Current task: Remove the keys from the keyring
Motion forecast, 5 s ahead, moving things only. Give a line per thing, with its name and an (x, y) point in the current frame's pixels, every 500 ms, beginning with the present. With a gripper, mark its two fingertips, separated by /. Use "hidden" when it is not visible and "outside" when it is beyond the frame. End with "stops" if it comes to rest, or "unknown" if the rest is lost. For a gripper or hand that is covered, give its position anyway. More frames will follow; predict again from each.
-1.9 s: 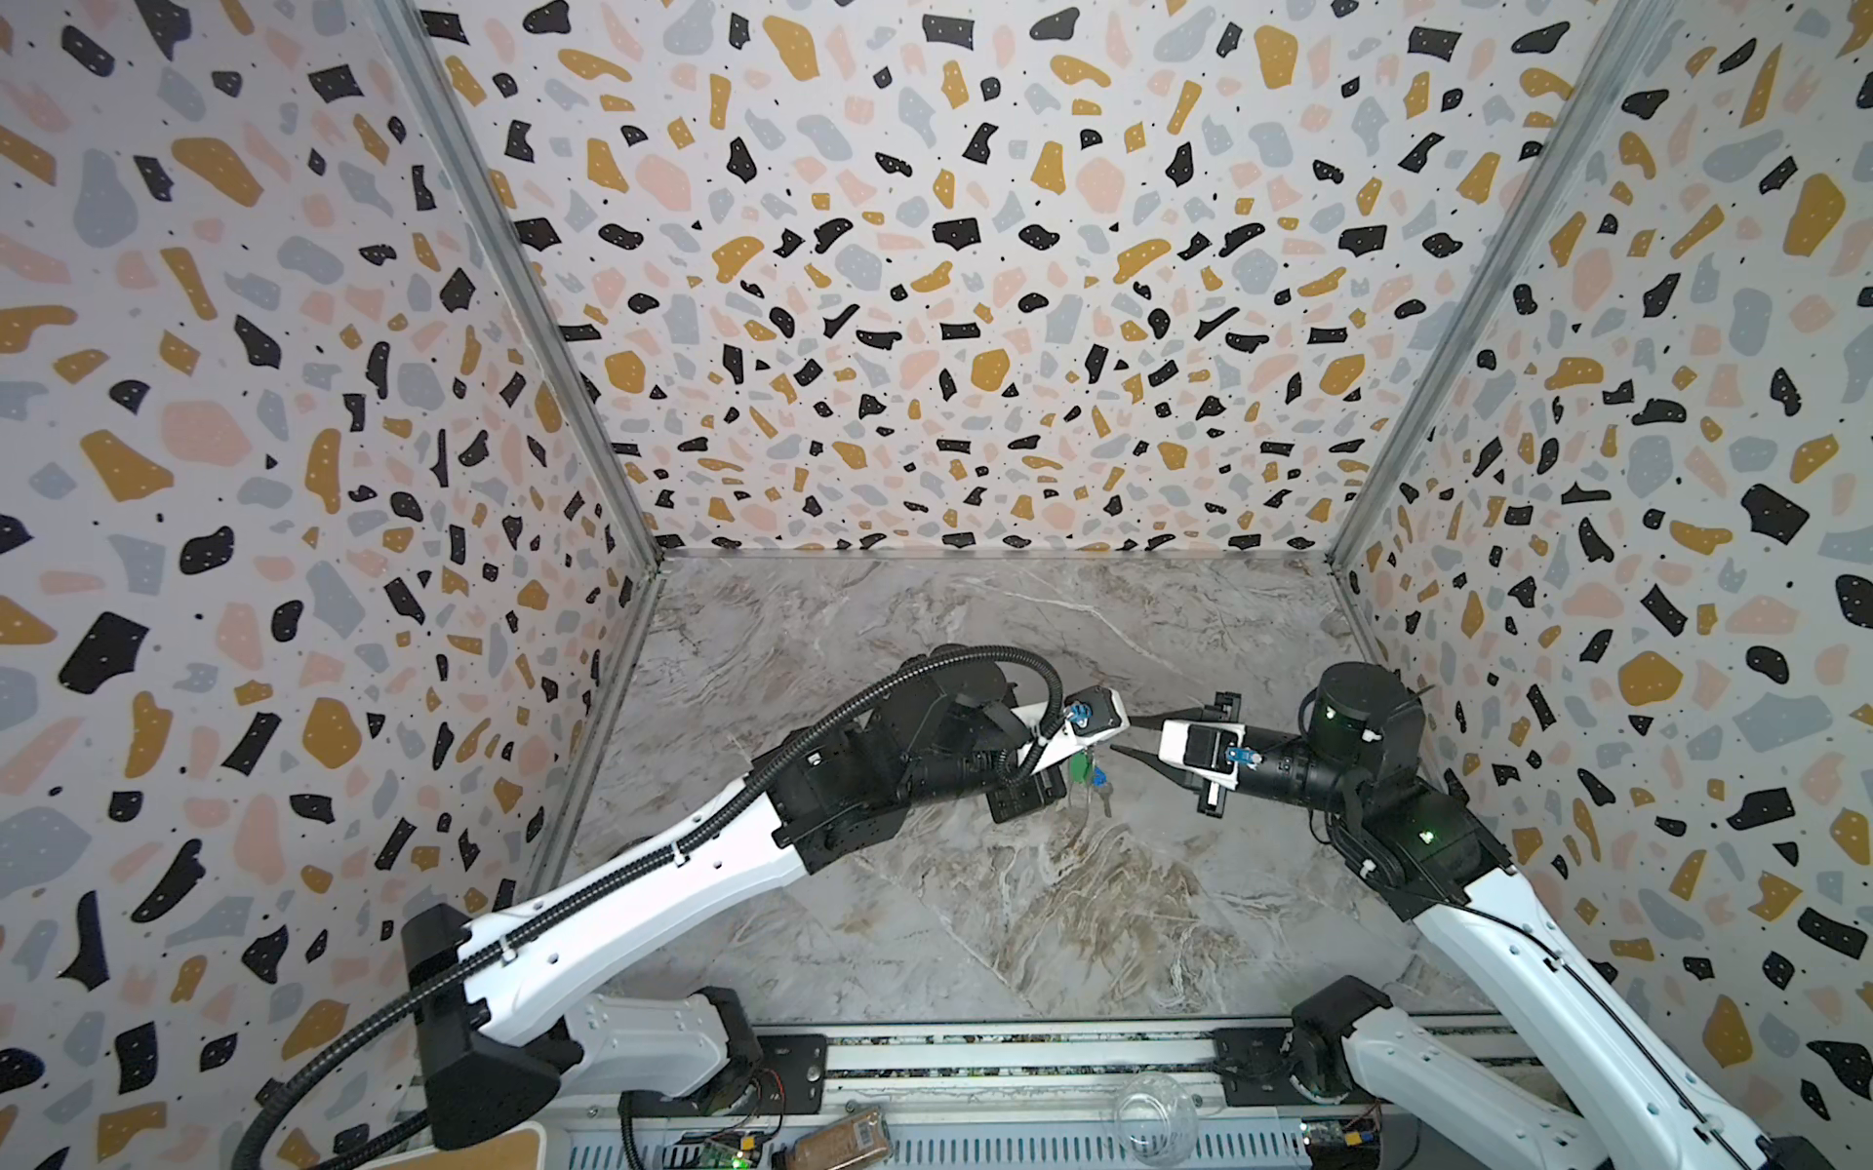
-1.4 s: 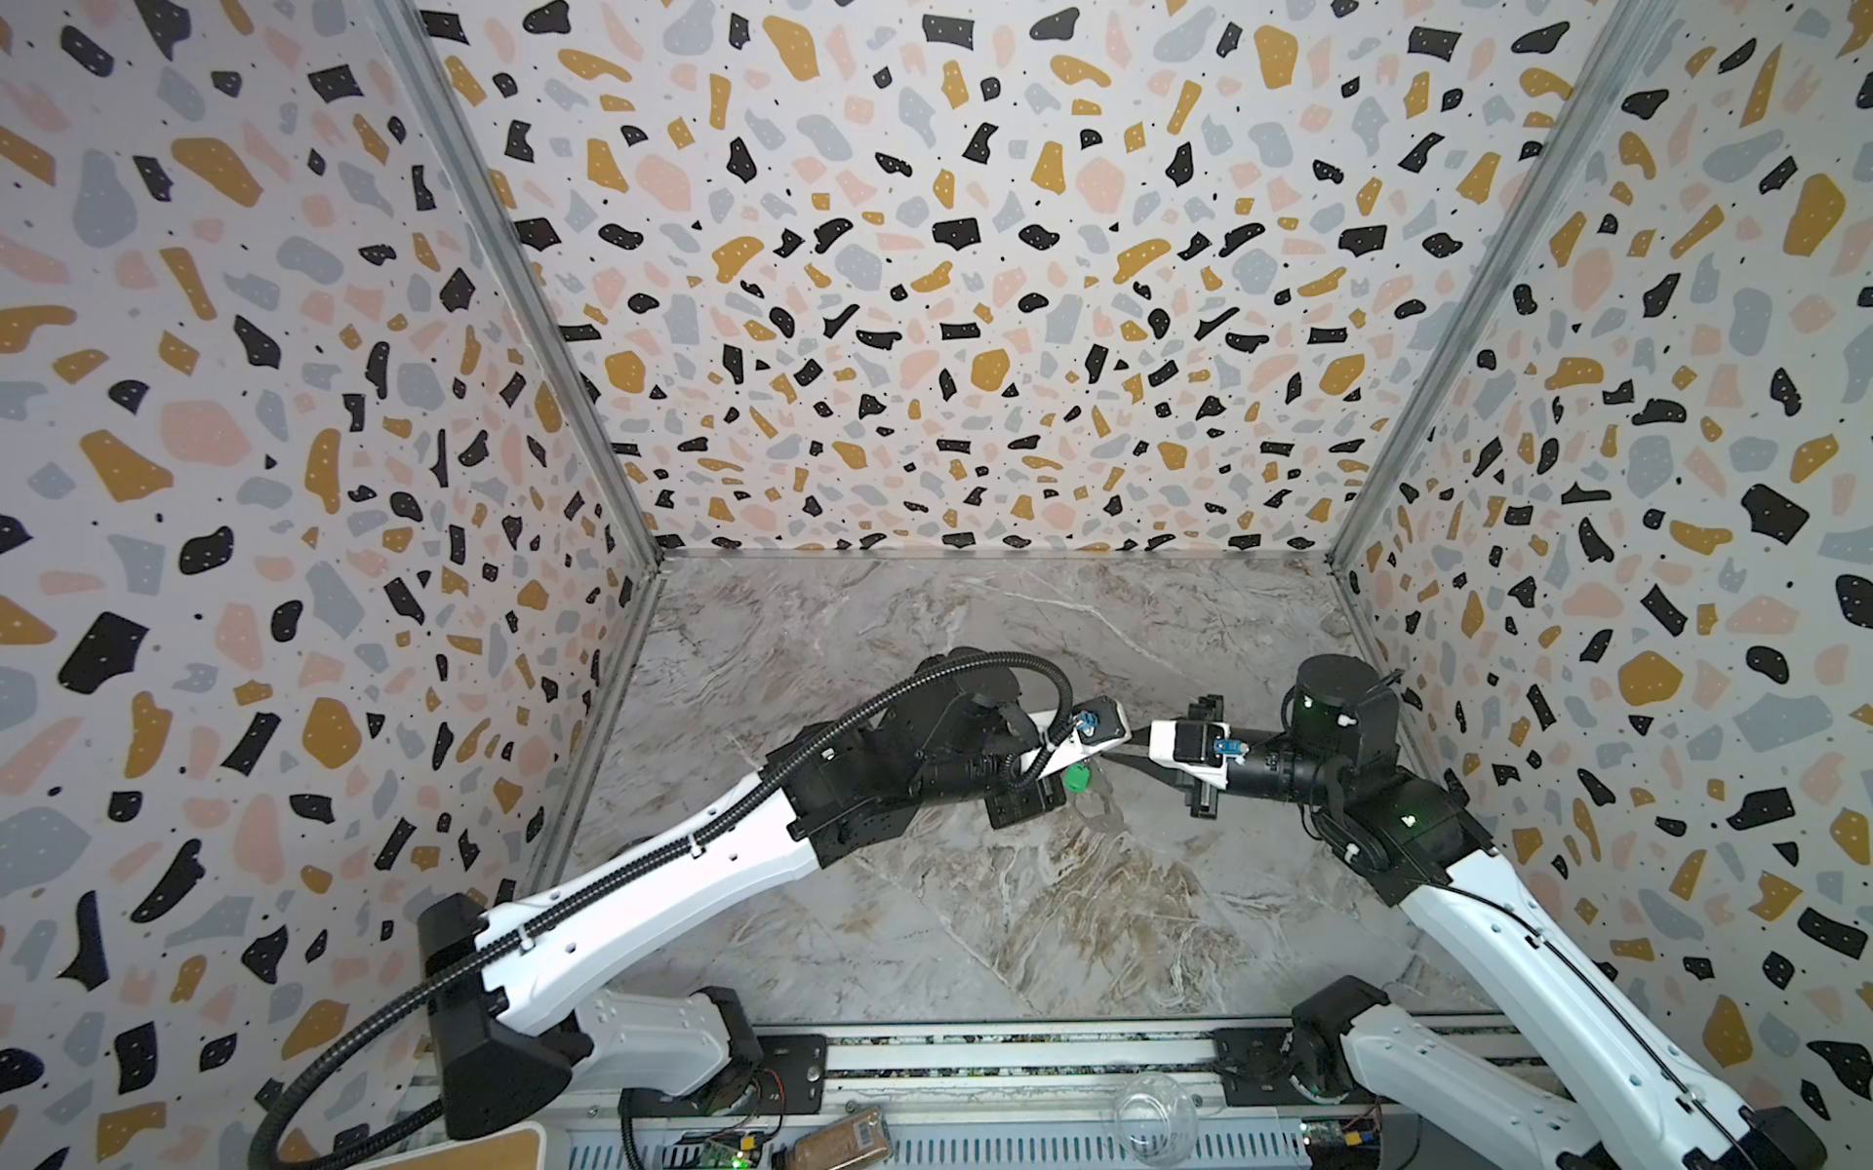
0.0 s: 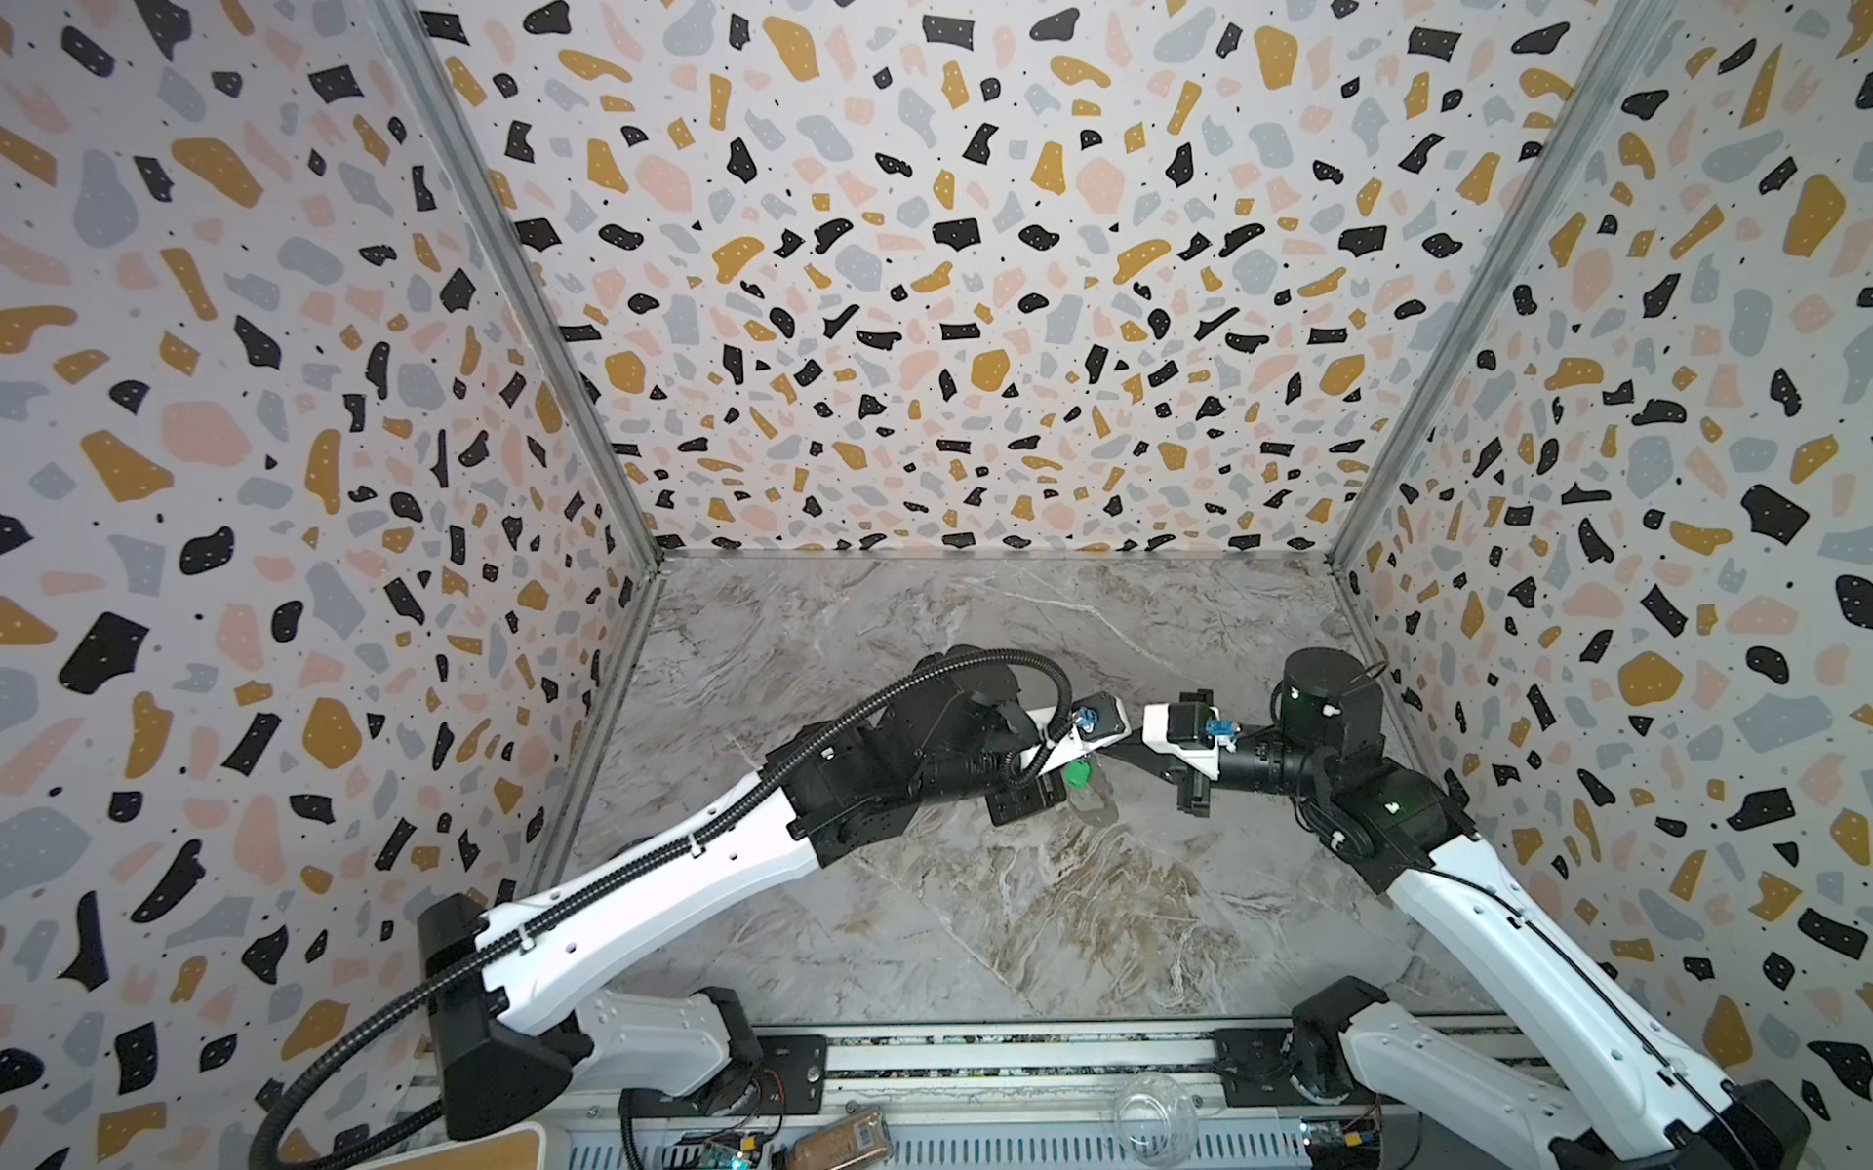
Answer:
robot's left gripper: (1081, 750)/(1082, 751) (1078, 743)/(1079, 746) (1030, 708)/(1046, 739) (1051, 724)/(1065, 754) (1066, 741)/(1073, 759) (1073, 744)/(1075, 747) (1078, 746)/(1078, 746) (1087, 736)/(1087, 737) (1077, 752)/(1078, 753) stops
robot's right gripper: (1095, 748)/(1095, 745) (1093, 743)/(1093, 743) (1086, 744)/(1086, 744) (1086, 744)/(1086, 744) (1086, 747)/(1086, 746) (1086, 747)/(1086, 747) (1089, 750)/(1090, 733) (1109, 734)/(1113, 712) (1097, 753)/(1098, 738) (1090, 757)/(1090, 744) (1086, 754)/(1086, 750)

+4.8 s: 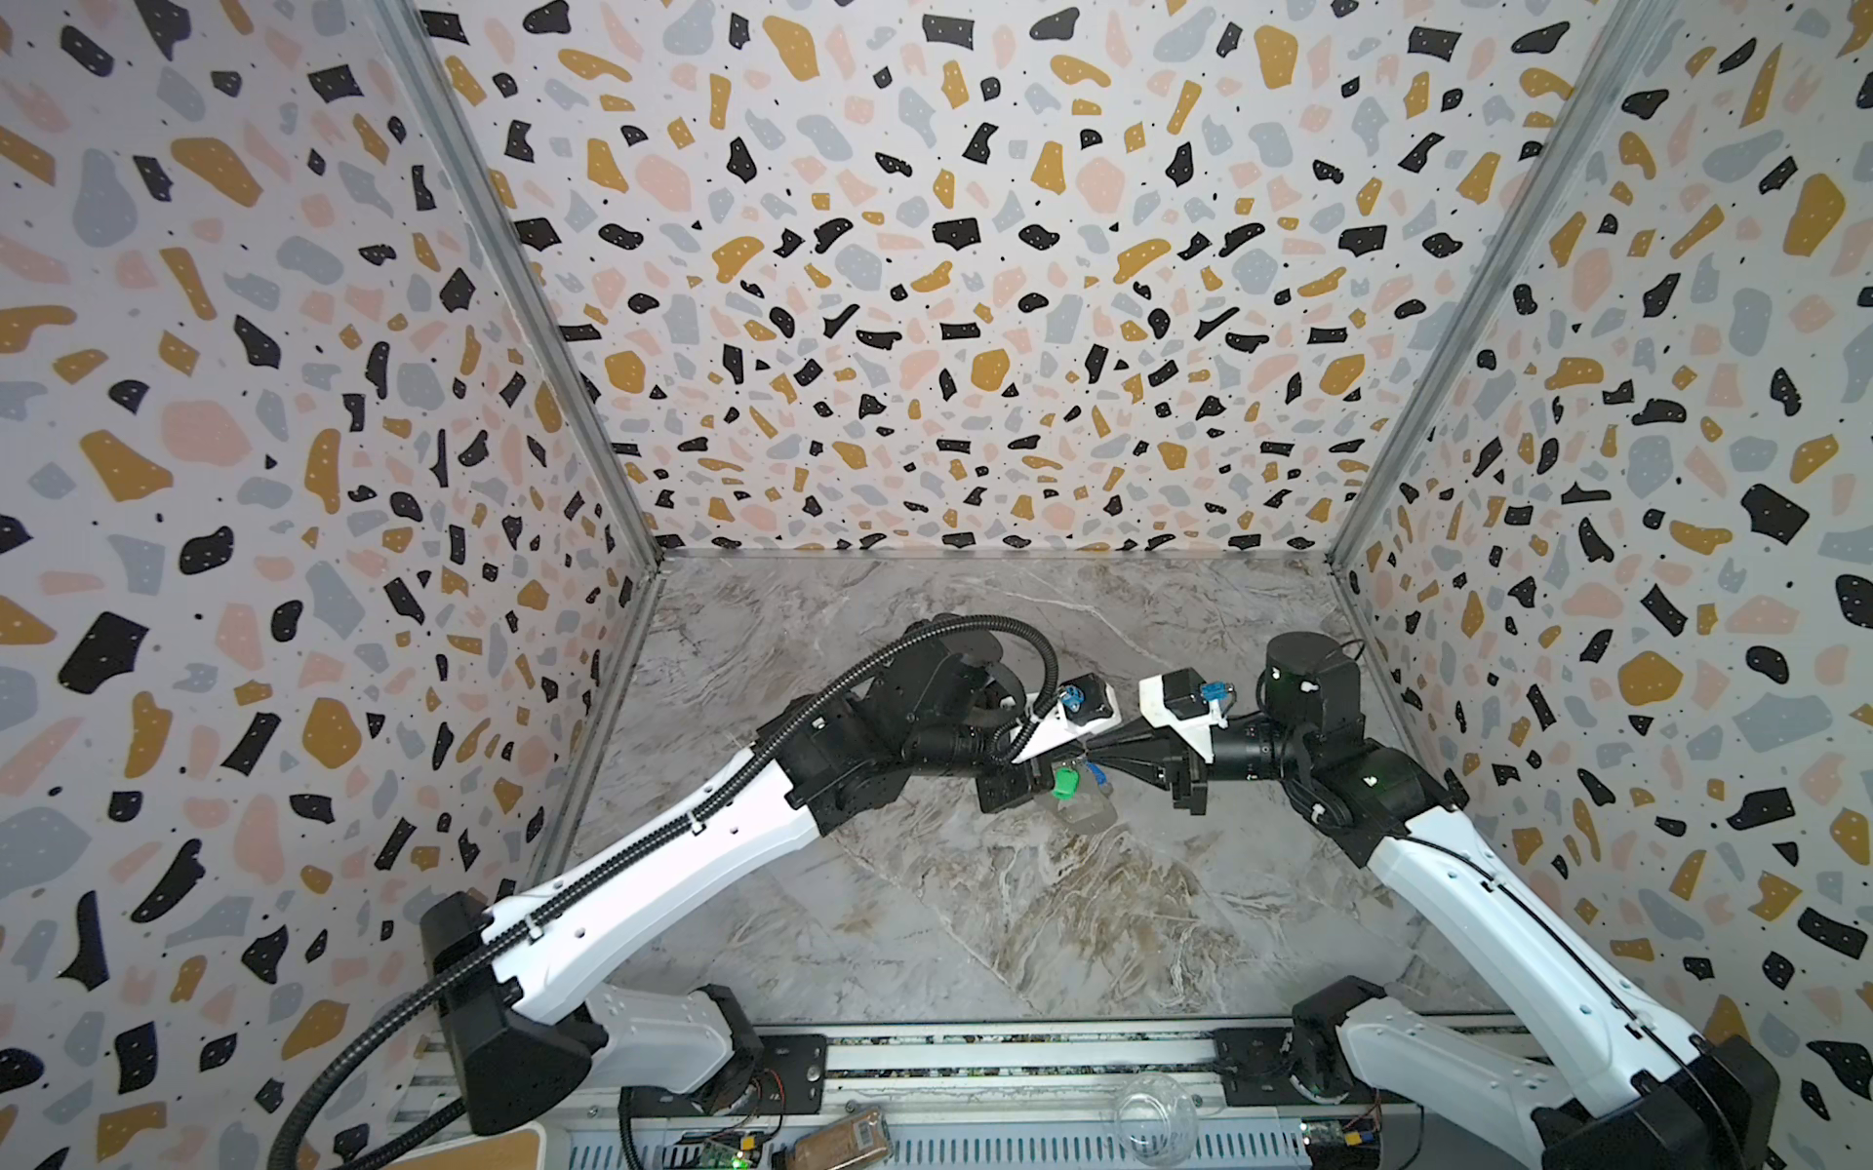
green-capped key: (1065, 787) (1065, 782) (1064, 770) (1060, 741) (1057, 734) hidden hidden (1065, 722) (1067, 726) stops
keyring with clear tag: (1086, 787) (1083, 782) (1078, 771) (1072, 746) (1069, 734) stops
robot's left gripper: (1080, 751)/(1080, 752) (1077, 754)/(1077, 754) (1025, 679)/(1051, 732) (1024, 701)/(1056, 749) (1039, 709)/(1064, 741) (1053, 722)/(1065, 738) (1056, 719)/(1070, 735) (1038, 701)/(1068, 741) (1010, 663)/(1031, 691) (1055, 689)/(1069, 717) (1066, 683)/(1076, 705)
robot's right gripper: (1088, 756)/(1088, 748) (1083, 757)/(1083, 757) (1083, 732)/(1083, 732) (1080, 698)/(1080, 698) (1076, 690)/(1076, 690) (1078, 686)/(1078, 685) (1079, 685)/(1079, 685) (1087, 685)/(1087, 685) stops

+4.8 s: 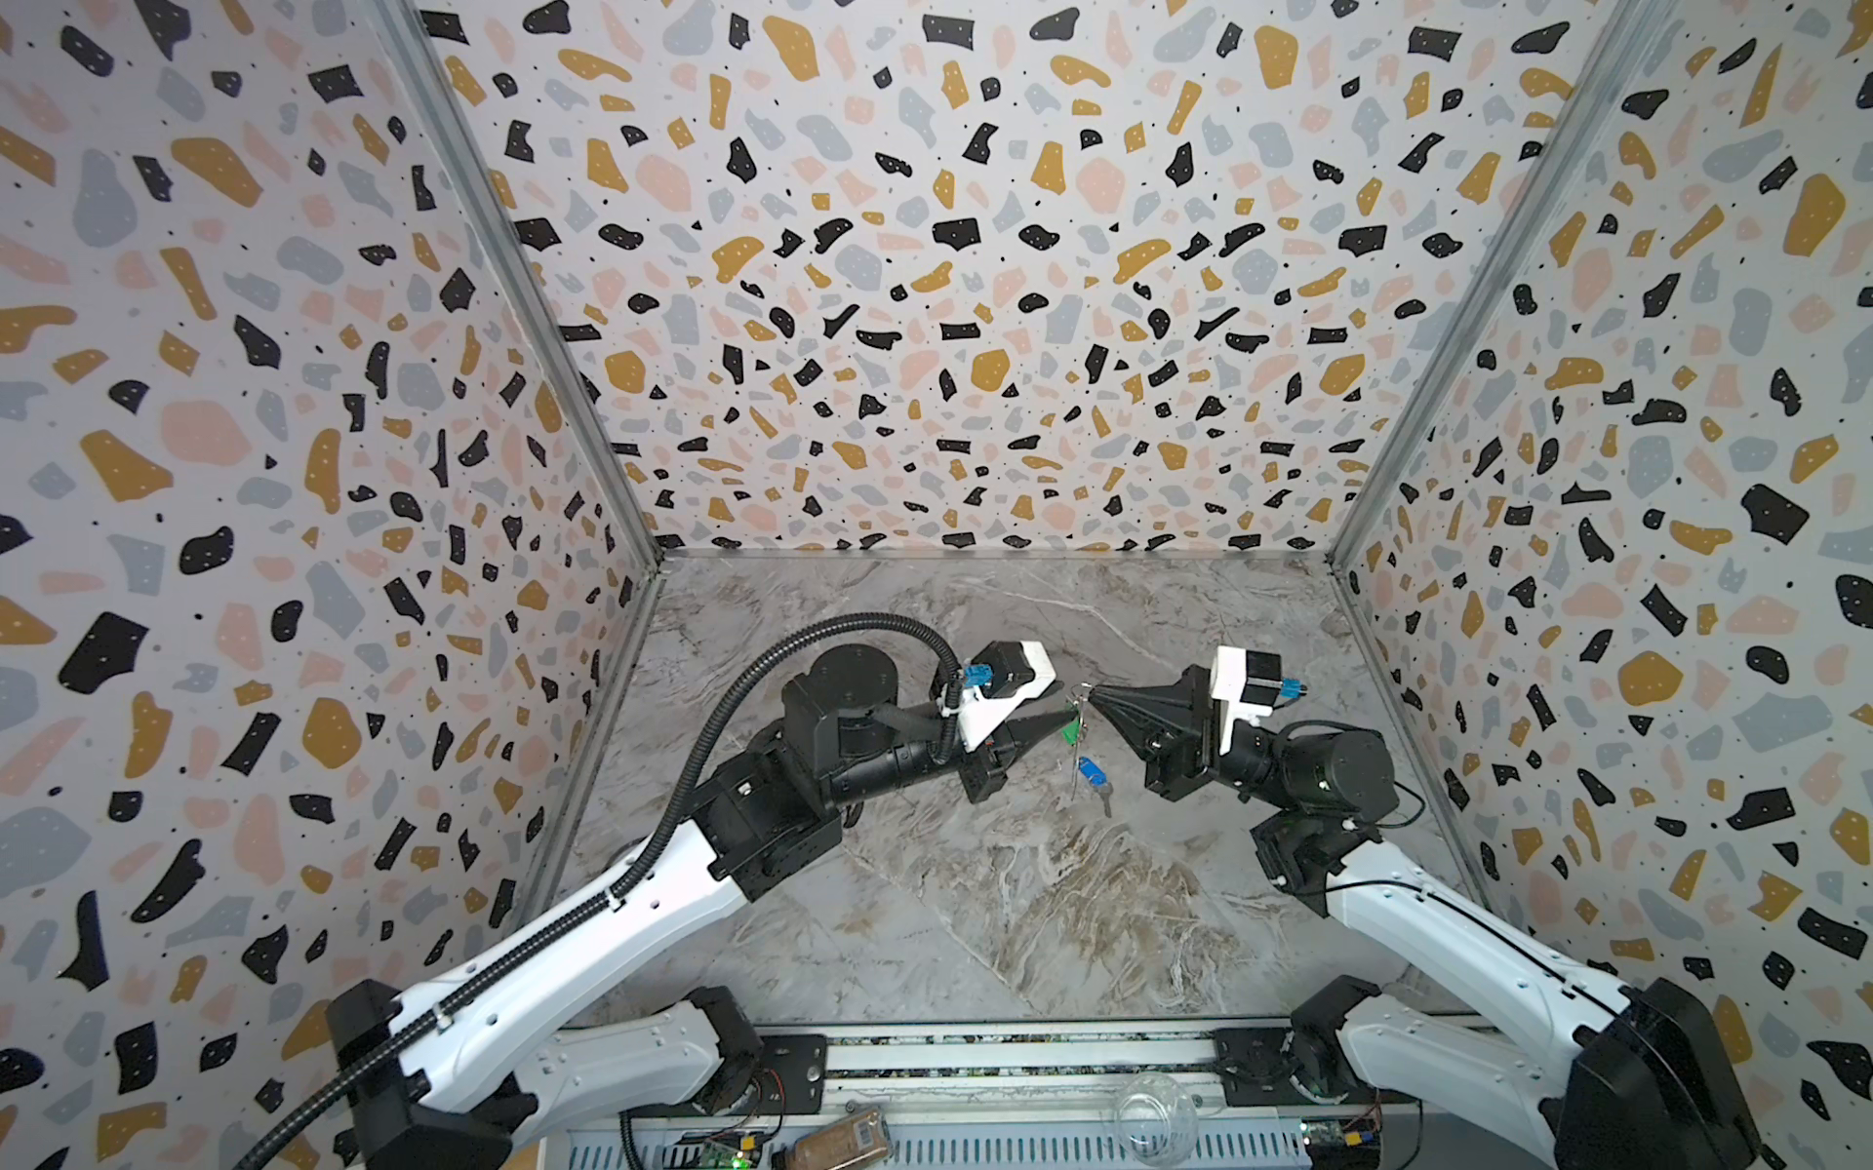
robot's left gripper: (1060, 687)/(1072, 711) (1071, 687)/(1078, 701) (1078, 699)/(1079, 700) (1087, 695)/(1087, 696) (1080, 714)/(1080, 715) (1077, 724)/(1077, 725) (1081, 728)/(1081, 728) (1042, 667)/(1060, 727) (1006, 699)/(1037, 751) (1035, 720)/(1068, 771) (1041, 719)/(1080, 767)
robot's right gripper: (1094, 691)/(1094, 691) (1091, 697)/(1091, 697) (1092, 699)/(1092, 699) (1105, 696)/(1119, 663) (1091, 718)/(1098, 696) (1088, 725)/(1092, 710) (1083, 729)/(1084, 724) stops

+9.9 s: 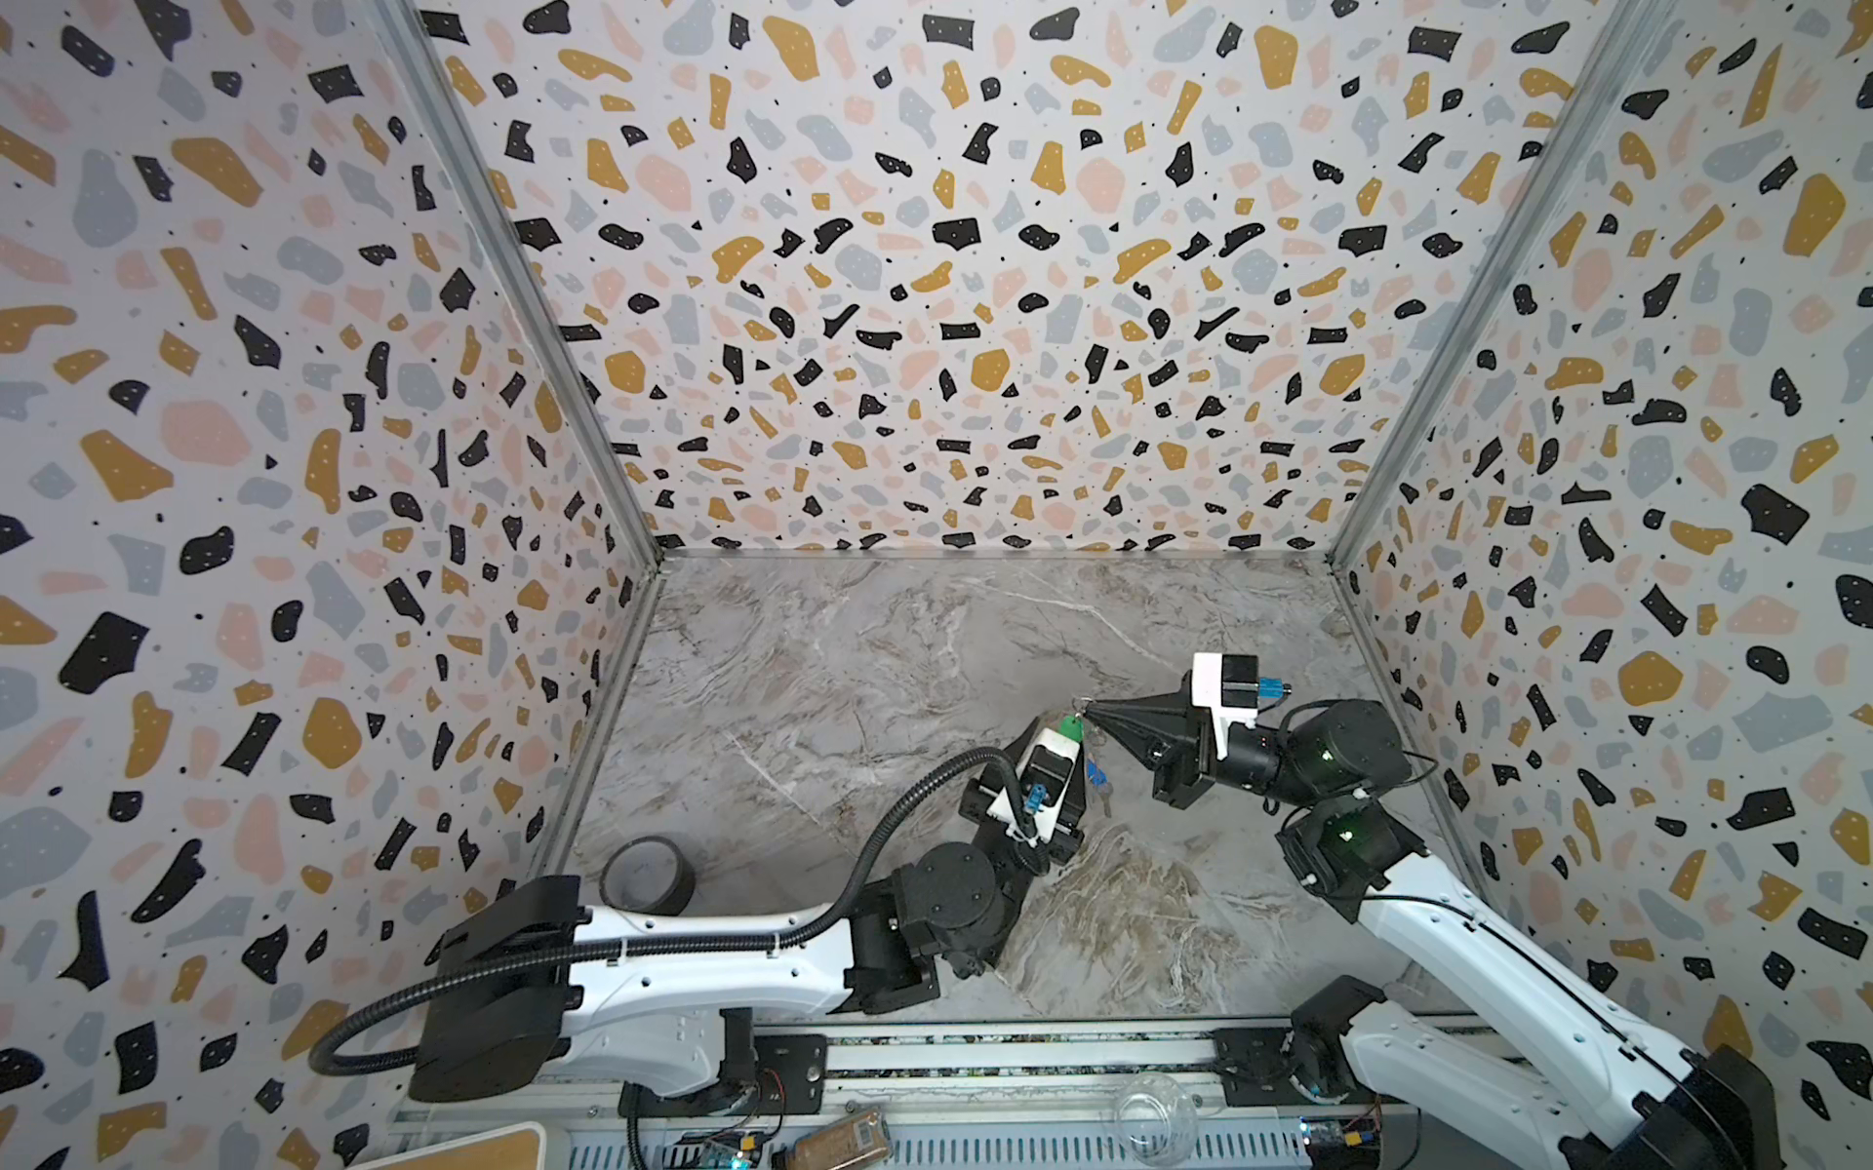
robot's left gripper: (1041, 722)/(1083, 743) (1048, 713)/(1086, 729) (1067, 707)/(1088, 719) (1072, 715)/(1090, 727) (1069, 715)/(1086, 727) (1066, 713)/(1088, 729) (1074, 718)/(1085, 726) (1077, 719)/(1090, 728) (1083, 716)/(1084, 716) (1073, 707)/(1073, 707) (1052, 689)/(1072, 702)

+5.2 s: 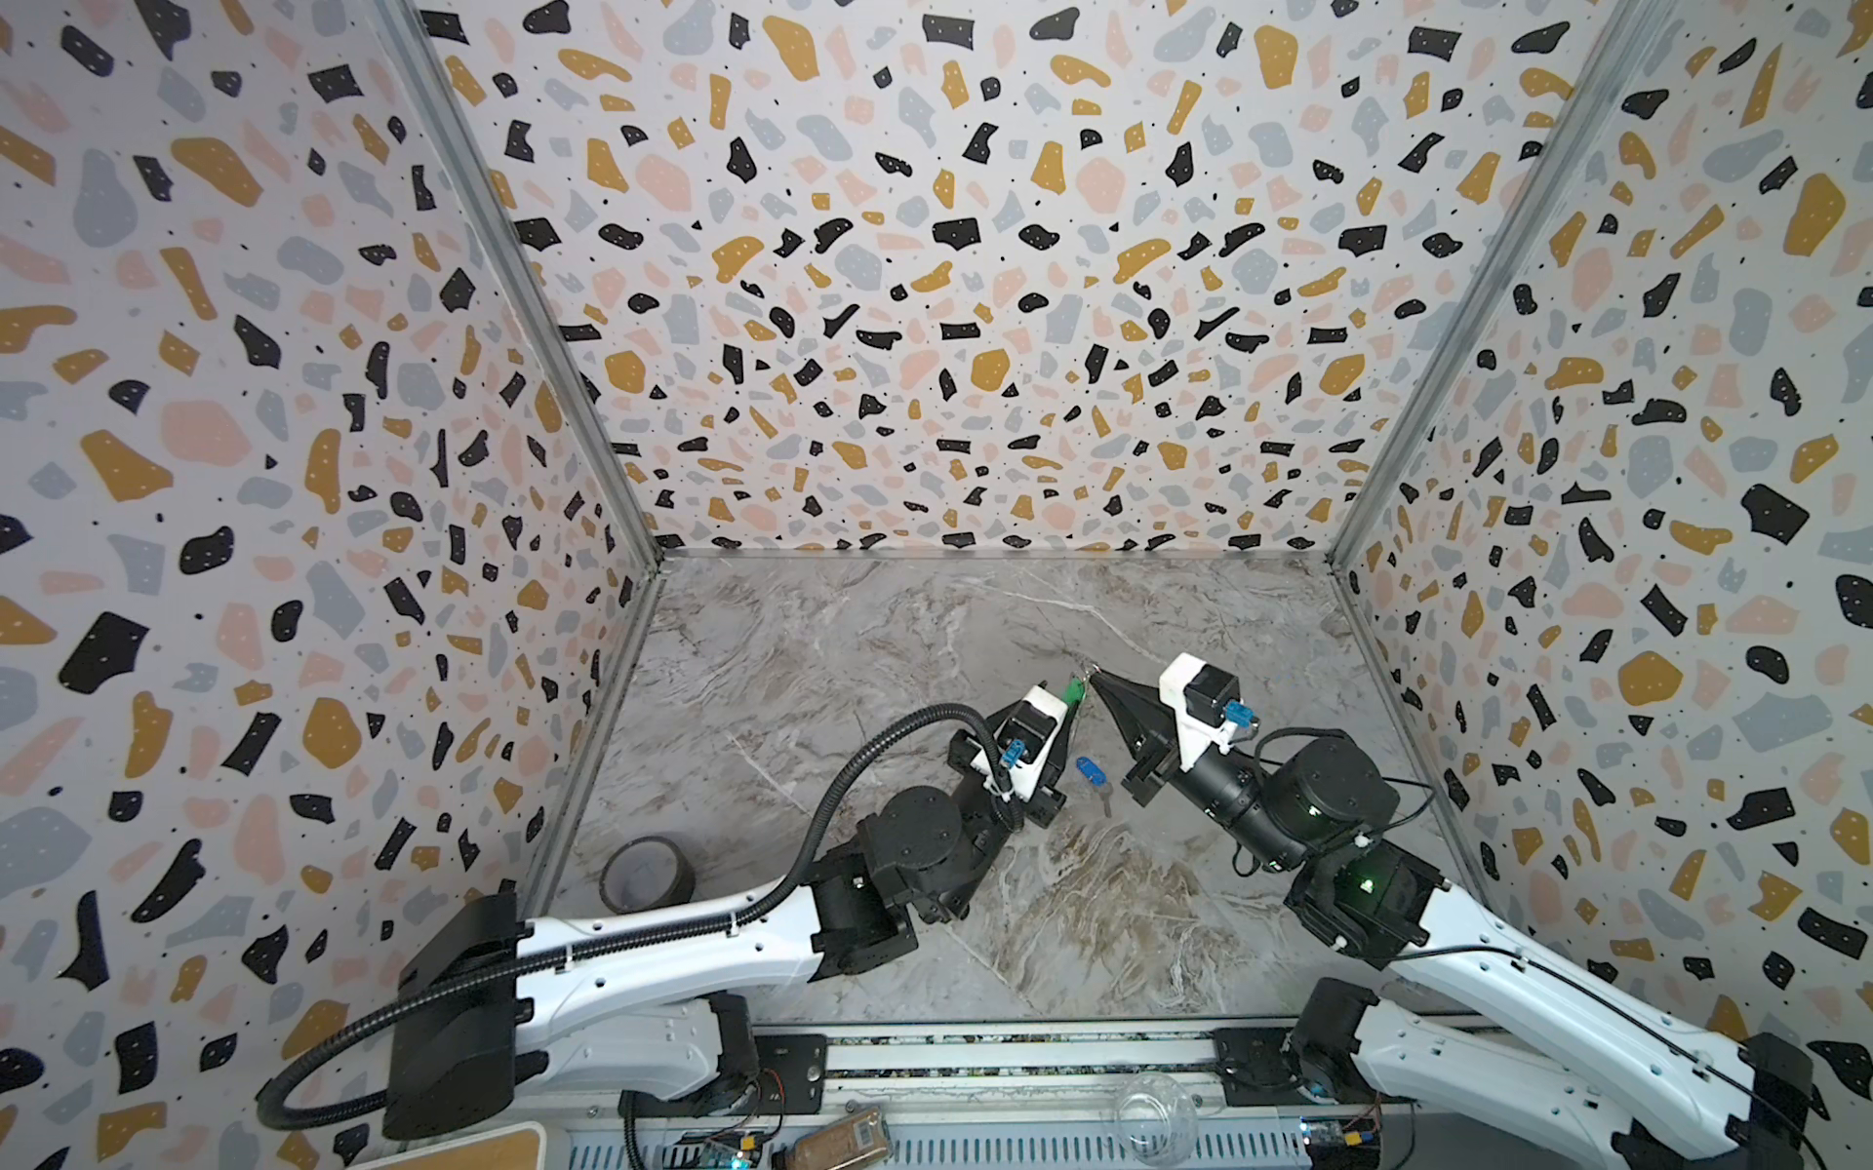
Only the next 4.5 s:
green-capped key: (1068, 696) (1082, 686) (1088, 689) (1081, 714) (1084, 735) (1086, 749) (1084, 747) (1083, 742) (1083, 736) (1073, 720)
keyring with clear tag: (1083, 717) (1089, 702) (1091, 706) (1094, 727) (1097, 748) (1100, 763) (1100, 764) (1100, 759) stops
robot's left gripper: (1047, 687)/(1075, 704) (1036, 682)/(1068, 702) (987, 662)/(1033, 687) (959, 658)/(1011, 700) (1049, 703)/(1076, 748) (1072, 718)/(1090, 761) (1085, 732)/(1095, 763) (1090, 734)/(1095, 752) (1090, 735)/(1097, 755) (1083, 728)/(1084, 730)
robot's right gripper: (1096, 673)/(1096, 673) (1100, 661)/(1100, 661) (1120, 663)/(1120, 663) (1106, 685)/(1106, 685) stops

